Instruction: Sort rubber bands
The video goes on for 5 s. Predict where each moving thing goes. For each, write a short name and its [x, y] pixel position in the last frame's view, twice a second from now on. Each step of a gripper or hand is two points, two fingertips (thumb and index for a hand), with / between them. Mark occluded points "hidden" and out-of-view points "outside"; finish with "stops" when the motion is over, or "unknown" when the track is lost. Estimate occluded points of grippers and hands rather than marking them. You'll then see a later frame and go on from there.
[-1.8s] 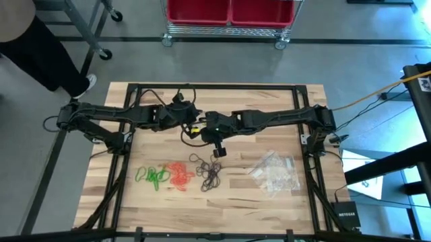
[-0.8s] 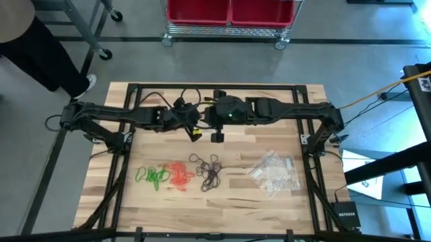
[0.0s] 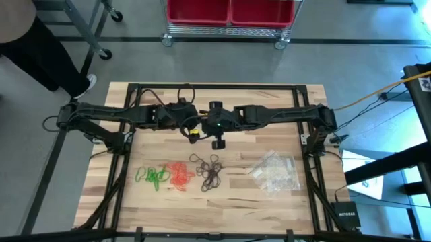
small clear plastic bag: hidden hidden hidden hidden [195, 117] [193, 118] [193, 126] [194, 126] [192, 129] [189, 134] [187, 138]
robot's left gripper: [205, 119]/[205, 119] [207, 119]/[207, 119] [206, 118]/[206, 118] [206, 118]/[206, 118] [201, 115]/[202, 119] [182, 115]/[184, 120] [183, 115]/[185, 120] [191, 116]/[194, 121] [199, 112]/[202, 116] [194, 113]/[198, 118] [186, 121]/[190, 126]
robot's right gripper: [204, 128]/[204, 126] [204, 119]/[204, 119] [202, 113]/[202, 113] [198, 118]/[198, 113] [198, 122]/[196, 112] [196, 132]/[193, 122] [196, 136]/[194, 121] [198, 128]/[197, 114] [198, 125]/[198, 111] [198, 130]/[197, 116] [201, 134]/[200, 121]

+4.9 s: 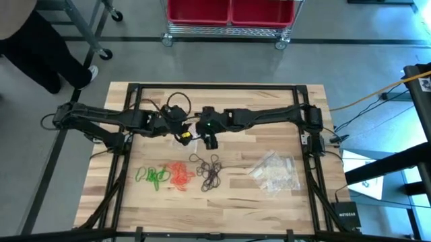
small clear plastic bag: [187, 138] [188, 137] [189, 137] [190, 137] [190, 137] [189, 137] [187, 139] [182, 140] [175, 138] [169, 137] [170, 137]
robot's left gripper: [187, 119]/[191, 124] [187, 130]/[191, 134] [194, 132]/[198, 135] [189, 132]/[193, 136] [184, 138]/[188, 142] [184, 139]/[187, 143] [185, 136]/[189, 140] [184, 135]/[187, 138] [168, 132]/[171, 135] [173, 128]/[178, 132] [173, 131]/[179, 138]
robot's right gripper: [199, 136]/[199, 123] [210, 130]/[212, 118] [202, 133]/[204, 121] [196, 138]/[194, 126] [191, 139]/[188, 130] [189, 135]/[189, 135] [200, 128]/[199, 121] [212, 123]/[212, 114] [210, 124]/[210, 116] stops

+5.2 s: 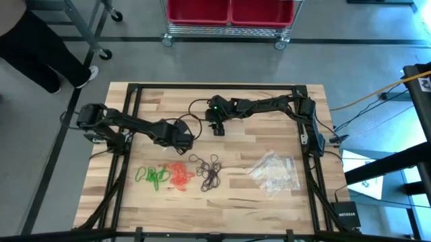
small clear plastic bag: [171, 136] [172, 131] [171, 126] [176, 131] [183, 131] [187, 135] [187, 135] [188, 135] [189, 134] [189, 134] [188, 131]
hand on the left: outside outside outside outside [20, 63]/[23, 67] [30, 68]/[31, 73] [34, 65]/[35, 70] outside outside outside outside
hand on the right: outside outside outside outside [47, 59]/[46, 63] [68, 80]/[66, 84] [46, 54]/[45, 58] outside outside outside outside
robot's left gripper: [173, 132]/[178, 138] [169, 129]/[175, 135] [172, 130]/[172, 130] [182, 123]/[182, 123] [191, 130]/[191, 130] [193, 132]/[193, 132] [193, 131]/[193, 131] [193, 133]/[193, 133] [195, 131]/[195, 131] [197, 131]/[197, 131] [183, 121]/[183, 121]
robot's right gripper: [209, 126]/[209, 117] [209, 126]/[209, 117] [209, 127]/[209, 118] [199, 134]/[198, 124] [194, 139]/[192, 129] [194, 137]/[191, 127] [196, 140]/[193, 130] [198, 138]/[193, 130] [205, 138]/[198, 132] [202, 139]/[195, 133] [201, 146]/[196, 139]

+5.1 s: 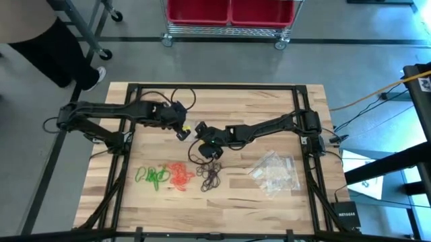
small clear plastic bag: [187, 130] [189, 131] [190, 131] [191, 131] [192, 131] [192, 131] [194, 131] [195, 131] [199, 131] stops
bunch of black rubber bands: [211, 175] [211, 175] [211, 175] [211, 175] [211, 175] [211, 175] [211, 175] [212, 172] [219, 155] [221, 147] [219, 150]
robot's left gripper: [183, 122]/[183, 122] [185, 123]/[185, 123] [185, 123]/[185, 123] [185, 123]/[185, 123] [186, 123]/[186, 123] [187, 125]/[187, 125] [189, 125]/[189, 125] [189, 125]/[189, 125] [192, 125]/[192, 125] stops
robot's right gripper: [200, 146]/[195, 139] [199, 151]/[195, 142] [197, 149]/[194, 140] [204, 147]/[202, 137] [211, 148]/[208, 137] [216, 161]/[214, 152] [219, 175]/[214, 167] [217, 166]/[217, 165] [220, 141]/[220, 141] [210, 141]/[210, 141] [211, 146]/[211, 142]

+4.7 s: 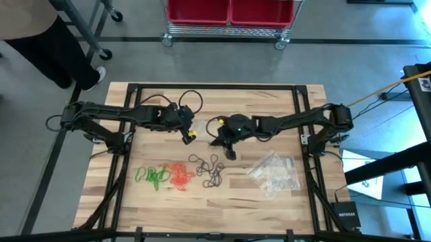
small clear plastic bag: [198, 130] [200, 131] [199, 128] [195, 118] [191, 121] [190, 121] [192, 128] [193, 130] [194, 134] stops
robot's left gripper: [192, 123]/[192, 123] [194, 128]/[194, 128] [195, 128]/[195, 128] [199, 128]/[199, 128] [198, 127]/[198, 127] [197, 125]/[197, 125] [189, 120]/[189, 120] [189, 121]/[189, 121] [190, 122]/[190, 122] [194, 123]/[194, 123] [194, 123]/[194, 123]
robot's right gripper: [211, 145]/[211, 145] [207, 141]/[205, 132] [198, 140]/[195, 131] [201, 134]/[198, 127] [201, 129]/[197, 123] [201, 128]/[201, 128] [201, 140]/[201, 140] [202, 141]/[202, 141] [200, 145]/[200, 145] [201, 143]/[201, 143] [202, 141]/[202, 141]

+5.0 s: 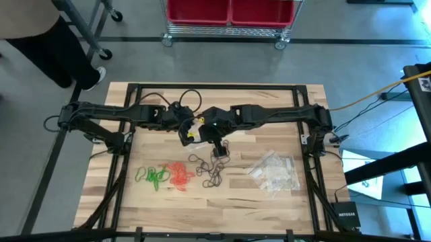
small clear plastic bag: [195, 136] [195, 136] [195, 136] [196, 139] [197, 144] [198, 148] [200, 148] [202, 149] stops
robot's left gripper: [194, 123]/[194, 123] [194, 121]/[194, 121] [192, 120]/[193, 123] [199, 130]/[200, 135] [197, 130]/[199, 135] [193, 133]/[195, 138] [202, 142]/[202, 147] [208, 144]/[208, 149] [204, 141]/[204, 146] [206, 143]/[207, 148] [206, 137]/[207, 145]

